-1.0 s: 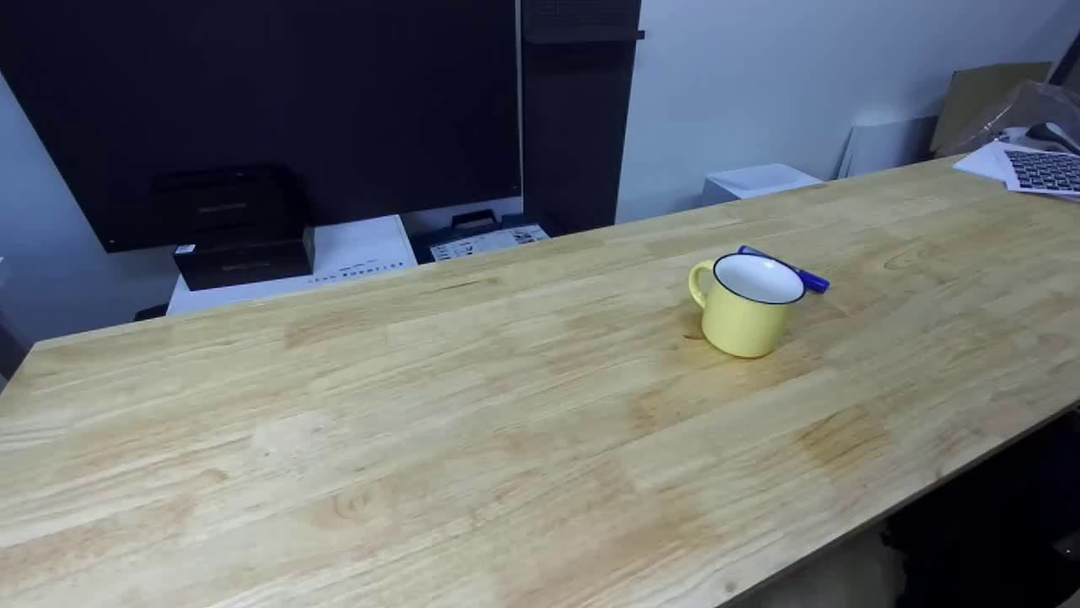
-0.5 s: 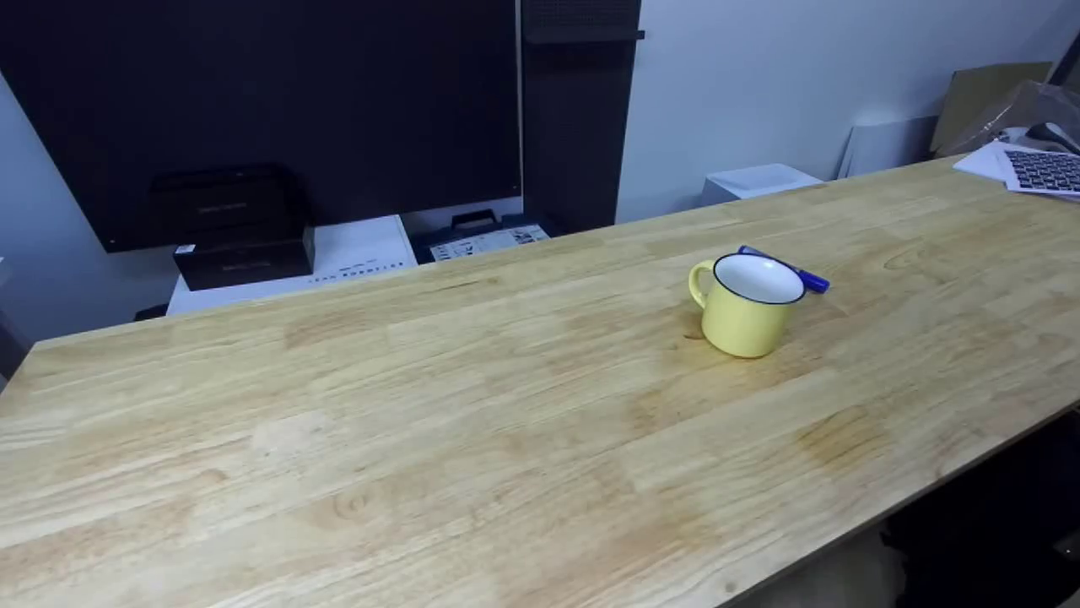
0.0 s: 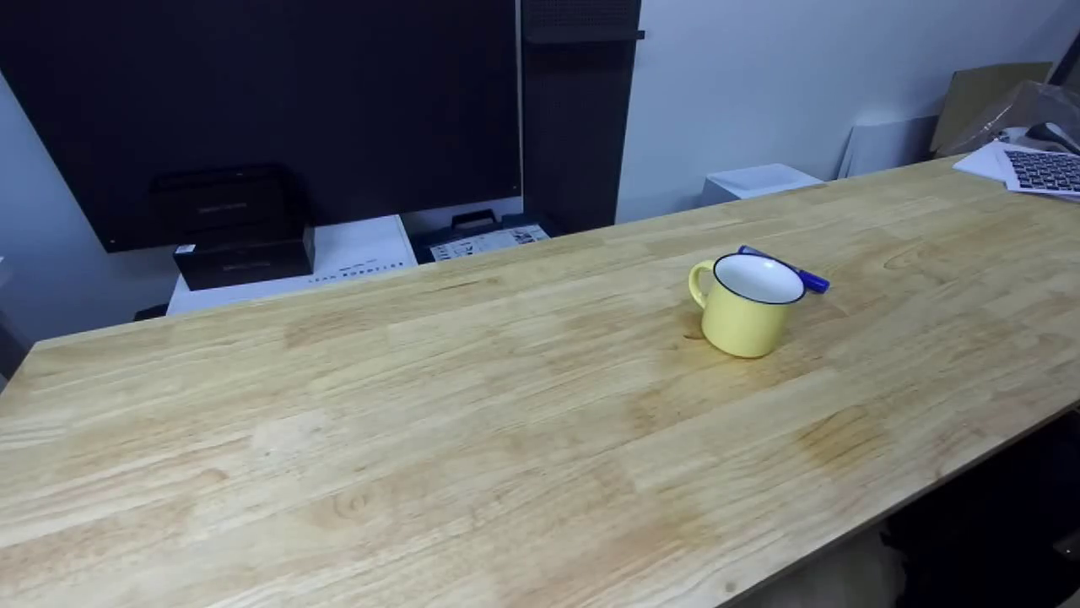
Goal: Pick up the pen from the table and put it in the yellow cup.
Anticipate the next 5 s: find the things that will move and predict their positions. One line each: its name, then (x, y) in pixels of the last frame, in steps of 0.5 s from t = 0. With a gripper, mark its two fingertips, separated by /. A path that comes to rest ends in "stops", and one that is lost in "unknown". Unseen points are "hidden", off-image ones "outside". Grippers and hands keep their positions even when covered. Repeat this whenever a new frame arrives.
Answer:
blue marker pen: (783, 269) (783, 269) (783, 269) (783, 269) (783, 269) (783, 269) (783, 269) (783, 269) (784, 268) (785, 266) (791, 247)
gripper: outside outside (1066, 85)/(1009, 103) (1021, 91)/(973, 112) (871, 191)/(839, 213) (860, 202)/(830, 223) (855, 226)/(828, 253) (832, 255)/(806, 281) (802, 263)/(788, 276) (792, 265)/(786, 271) (792, 254)/(786, 259)

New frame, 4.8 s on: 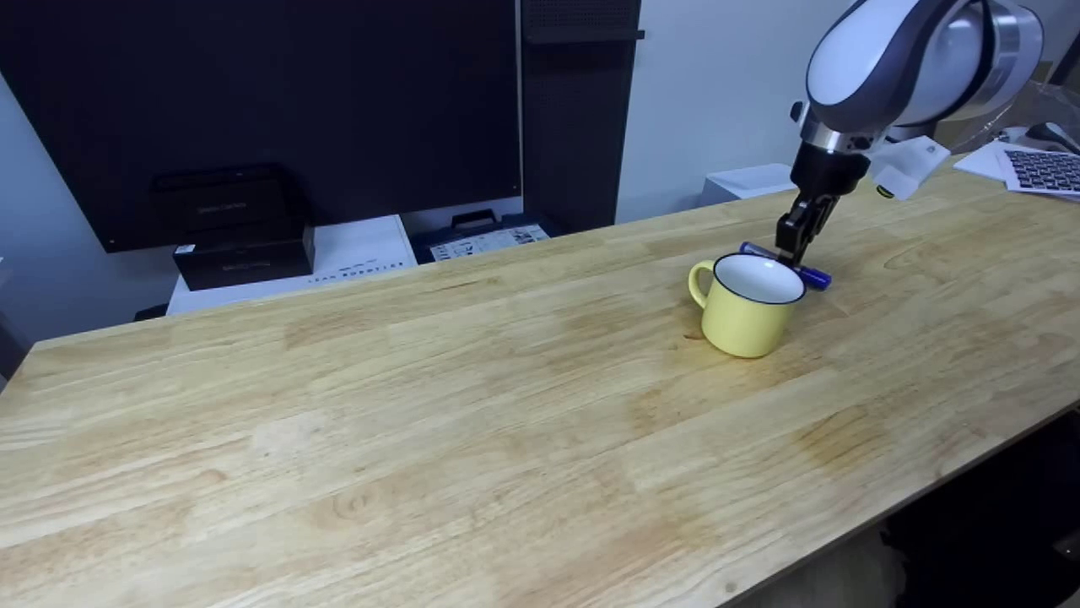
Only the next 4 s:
blue marker pen: (786, 265) (802, 218) (852, 145) (887, 117) (880, 160) (870, 207) (847, 243) (813, 267) (779, 291)
gripper: (791, 264)/(785, 269) (805, 220)/(800, 224) (852, 146)/(847, 148) (887, 117)/(880, 119) (890, 185)/(884, 187) (879, 224)/(873, 226) (851, 254)/(845, 256) (831, 280)/(821, 284) (812, 256)/(790, 262)

